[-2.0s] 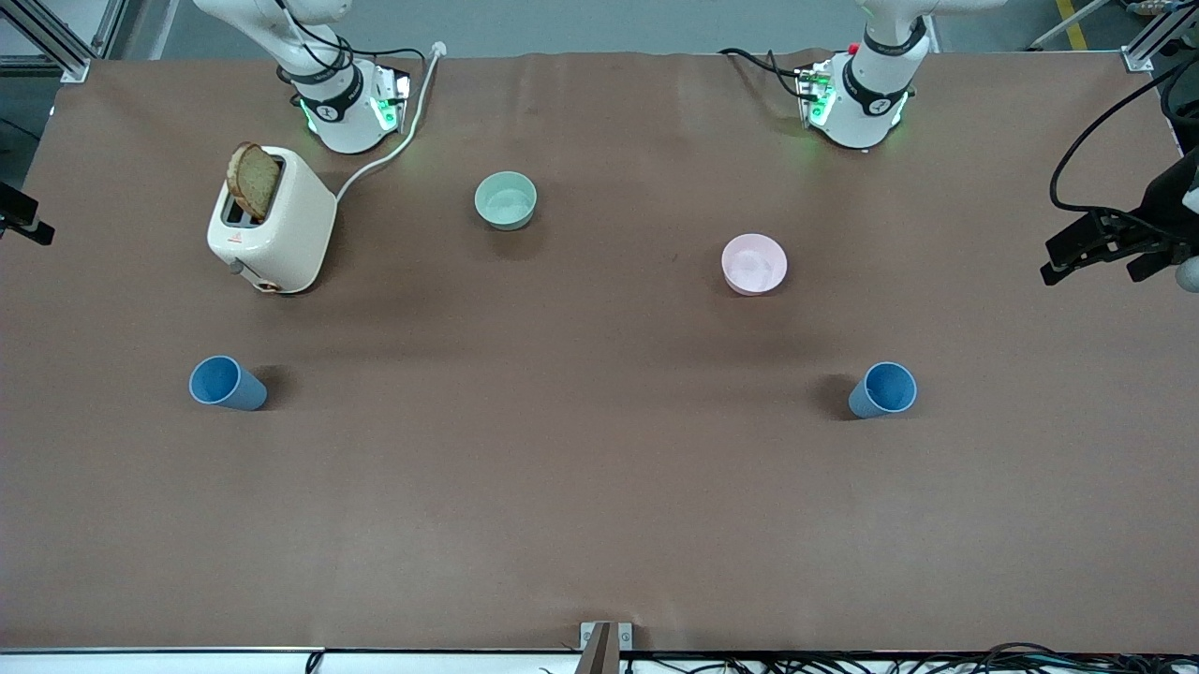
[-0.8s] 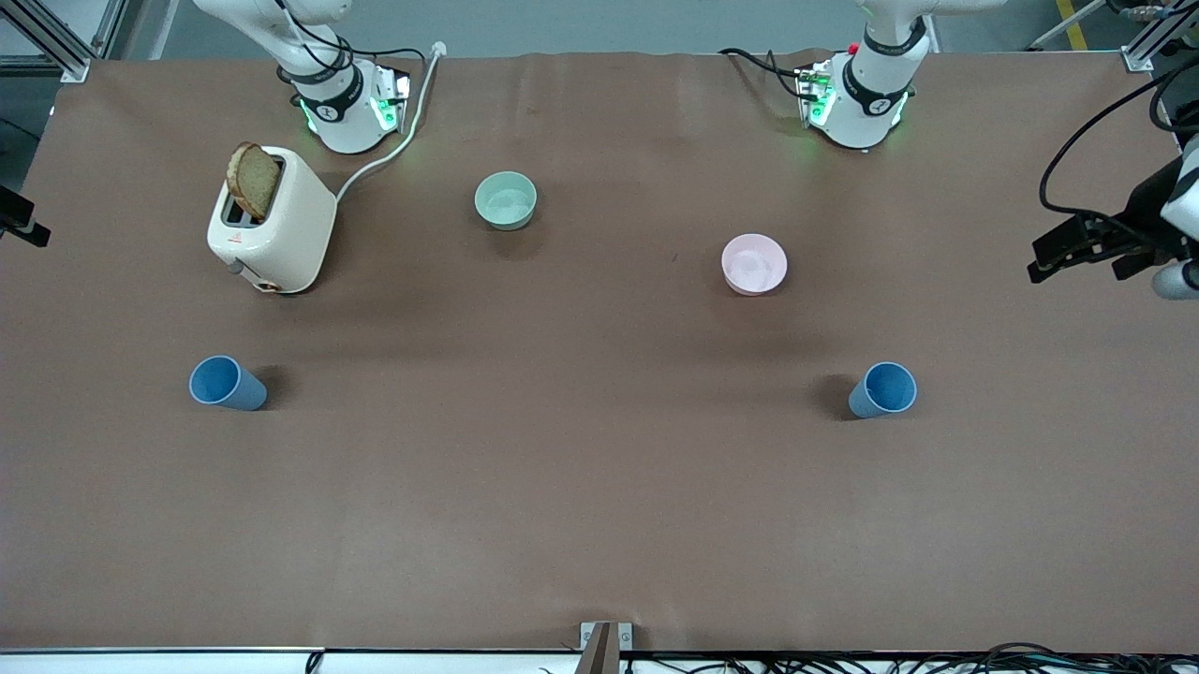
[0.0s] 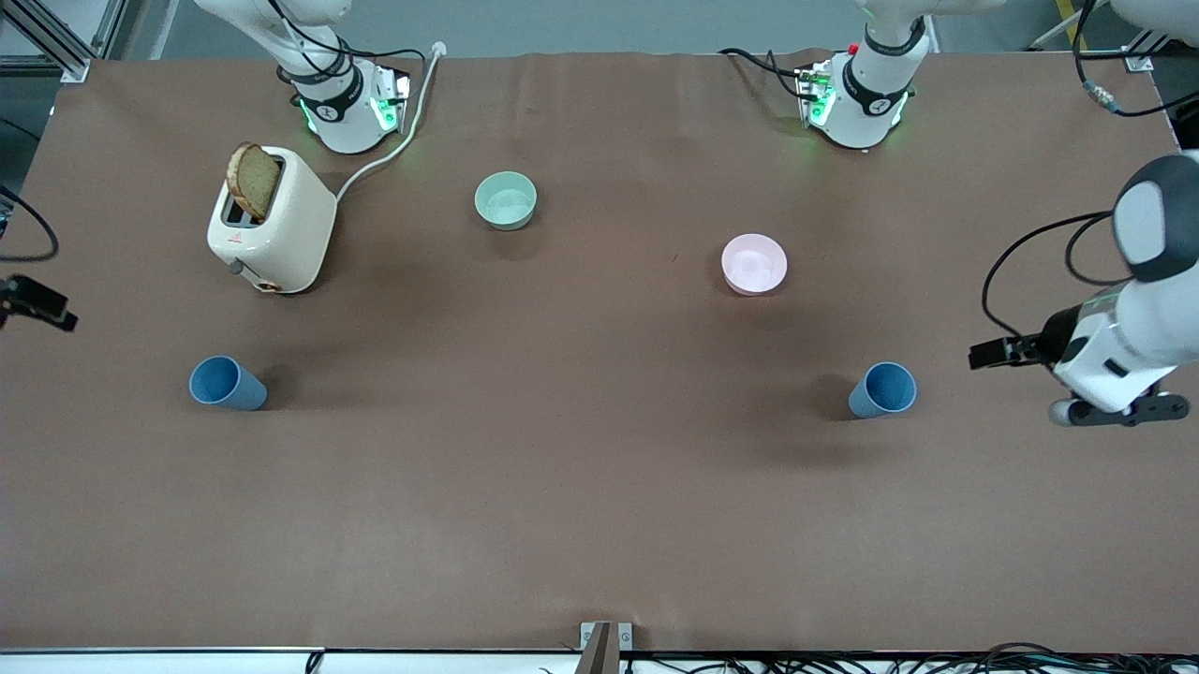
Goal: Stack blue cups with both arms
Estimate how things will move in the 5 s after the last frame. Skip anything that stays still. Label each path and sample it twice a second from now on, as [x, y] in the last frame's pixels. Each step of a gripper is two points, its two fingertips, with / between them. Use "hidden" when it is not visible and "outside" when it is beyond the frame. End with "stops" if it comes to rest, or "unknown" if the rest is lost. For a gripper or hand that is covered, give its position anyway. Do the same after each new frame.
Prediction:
blue cup: [227, 384] [227, 384] [227, 384] [227, 384] [220, 384] [188, 385] [156, 382] [112, 282] [99, 236] [170, 261] [338, 304]
blue cup: [882, 391] [882, 391] [882, 391] [881, 393] [875, 399] hidden hidden hidden hidden [579, 337] [579, 337]
robot's left gripper: [975, 362]/[1038, 357] [908, 385]/[963, 383] [886, 393]/[935, 392] [893, 394]/[905, 394] [886, 402]/[888, 402] [726, 386]/[729, 387] [629, 363]/[631, 365] [586, 341]/[588, 343] [597, 331]/[627, 355] [808, 384]/[879, 404] [984, 395]/[1065, 396]
robot's right gripper: [4, 323]/[70, 326] [99, 378]/[152, 380] [152, 382]/[199, 385] [178, 385]/[218, 387] [197, 383]/[225, 384] [202, 390]/[204, 390] [129, 381]/[131, 381] [79, 275]/[81, 275] [70, 236]/[72, 235] [142, 263]/[144, 263] [328, 311]/[330, 312]

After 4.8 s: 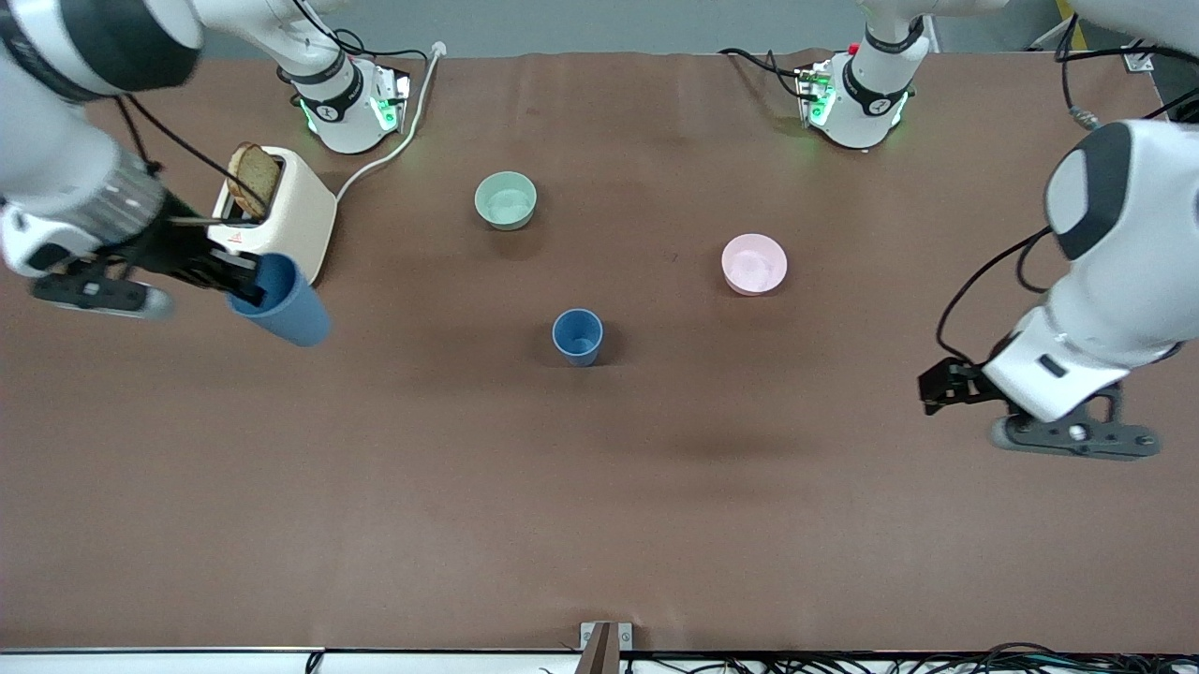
blue cup: [279, 300] [437, 312] [499, 316] [535, 318] [570, 320] [577, 327] stops
robot's left gripper: [931, 408]/[1008, 415] [1073, 332]/[1154, 324] [1033, 305]/[1110, 299] [1040, 297]/[1119, 295] [1042, 298]/[1121, 296] [1038, 292]/[1115, 289] [1034, 279]/[1111, 275] [1042, 277]/[1121, 272] stops
robot's right gripper: [263, 300]/[265, 300] [425, 314]/[428, 315] [515, 316]/[517, 316] [540, 310]/[542, 310] [553, 318]/[555, 318] [552, 318]/[555, 318] [528, 318]/[569, 321] [425, 336]/[483, 343] [189, 330]/[250, 341] [36, 285]/[100, 294] outside/[51, 220]

